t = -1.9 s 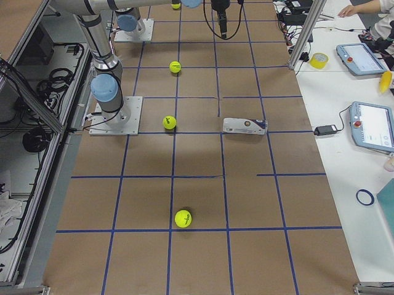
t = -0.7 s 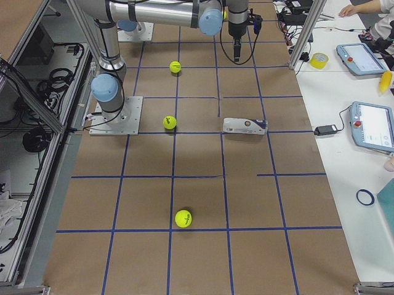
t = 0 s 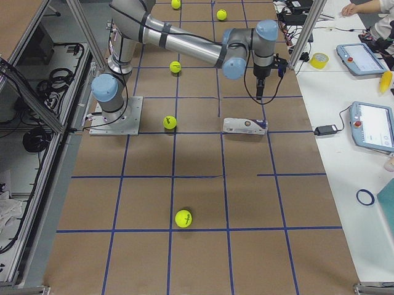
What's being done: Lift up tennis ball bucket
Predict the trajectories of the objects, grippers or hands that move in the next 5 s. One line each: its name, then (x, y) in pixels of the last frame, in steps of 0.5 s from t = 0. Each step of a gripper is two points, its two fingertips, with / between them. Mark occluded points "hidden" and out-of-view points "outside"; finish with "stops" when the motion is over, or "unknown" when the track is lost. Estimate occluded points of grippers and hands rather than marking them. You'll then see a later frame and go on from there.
white tennis ball can: (245, 126) (245, 126) (245, 126) (244, 125) (245, 124) (244, 115) (238, 90) (232, 65) (227, 54) (223, 55) (222, 57)
robot's right gripper: (263, 95)/(261, 108) (267, 113)/(266, 126) (264, 119)/(264, 132) (261, 121)/(263, 134) (260, 121)/(263, 133) (264, 111)/(268, 122) (260, 75)/(268, 84) (239, 46)/(251, 50) (223, 43)/(235, 43) (219, 43)/(230, 42) (216, 46)/(227, 44)

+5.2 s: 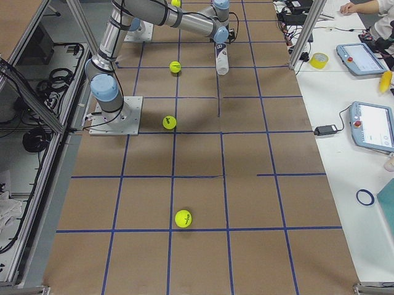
white tennis ball can: (222, 59) (221, 59) (220, 59) (220, 59) (220, 59) (220, 60) (221, 60) (224, 55) (231, 41) (239, 26) (239, 27)
robot's left gripper: outside outside outside/(219, 1) (221, 11)/(225, 12) (222, 28)/(226, 27) (221, 41)/(224, 40) (220, 49)/(224, 48) (222, 50)/(224, 49) (239, 33)/(240, 33) (246, 16)/(246, 17) (243, 13)/(243, 14)
robot's right gripper: (216, 45)/(229, 44) (227, 41)/(242, 40) (242, 44)/(257, 49) (230, 38)/(241, 48) (219, 32)/(223, 44) (217, 29)/(219, 42) (217, 27)/(220, 40) (217, 28)/(220, 41) (209, 35)/(211, 44) (208, 40)/(208, 40) (222, 36)/(223, 41)

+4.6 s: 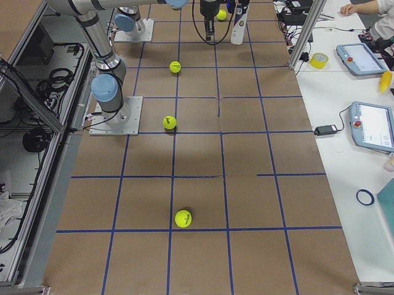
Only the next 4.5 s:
white tennis ball can: (239, 25) (239, 28) (238, 31) (238, 34) (238, 36) (237, 38) stops
robot's left gripper: (245, 15)/(246, 15) (243, 14)/(243, 15) (242, 25)/(242, 25) (241, 28)/(241, 29) (239, 31)/(239, 32) (240, 27)/(239, 33) (239, 16)/(238, 25) outside/(233, 3) outside outside
robot's right gripper: (209, 40)/(209, 40) (223, 36)/(224, 42) (224, 37)/(227, 50) (224, 39)/(227, 51) (224, 39)/(226, 52) (223, 39)/(226, 52) (224, 39)/(226, 52) (224, 38)/(226, 50) (222, 33)/(224, 46) (222, 32)/(224, 44)

